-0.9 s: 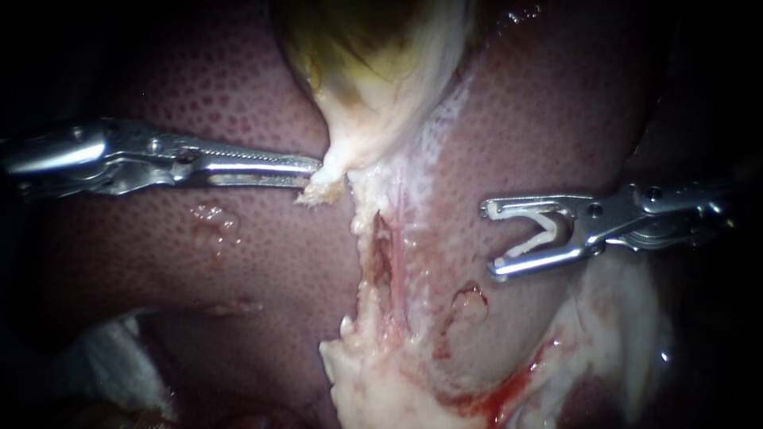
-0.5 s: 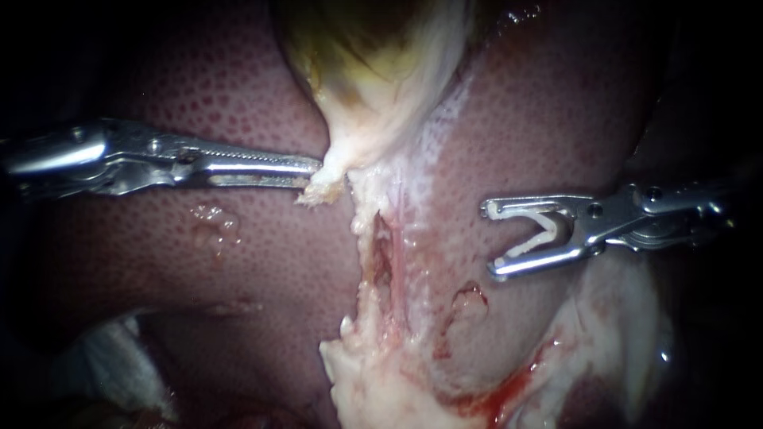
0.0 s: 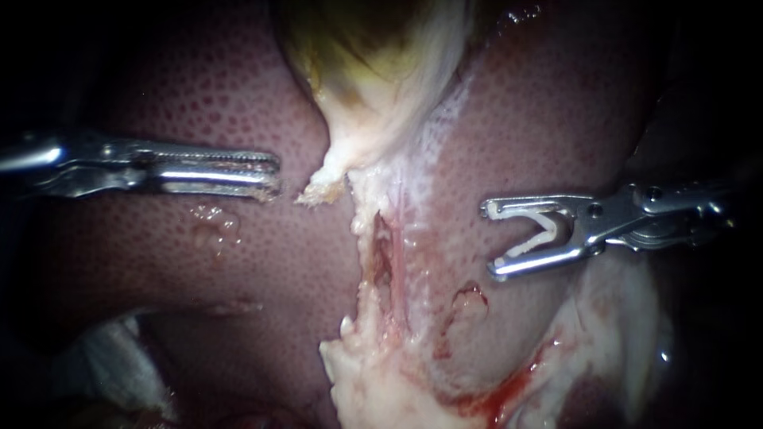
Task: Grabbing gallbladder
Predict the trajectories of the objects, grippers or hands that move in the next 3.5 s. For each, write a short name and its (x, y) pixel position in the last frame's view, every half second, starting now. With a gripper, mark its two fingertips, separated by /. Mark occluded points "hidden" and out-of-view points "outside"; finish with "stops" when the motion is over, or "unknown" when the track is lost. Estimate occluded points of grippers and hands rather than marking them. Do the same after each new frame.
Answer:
green and white gallbladder: (372, 74) (372, 74) (372, 74) (372, 74) (370, 74) (362, 72) (354, 67) (349, 63)
left gripper: (278, 160)/(277, 189) (278, 149)/(275, 211) (298, 157)/(296, 202) (319, 164)/(316, 193) (327, 164)/(324, 180) (284, 134)/(282, 152) (264, 113)/(262, 133) (256, 102)/(254, 123)

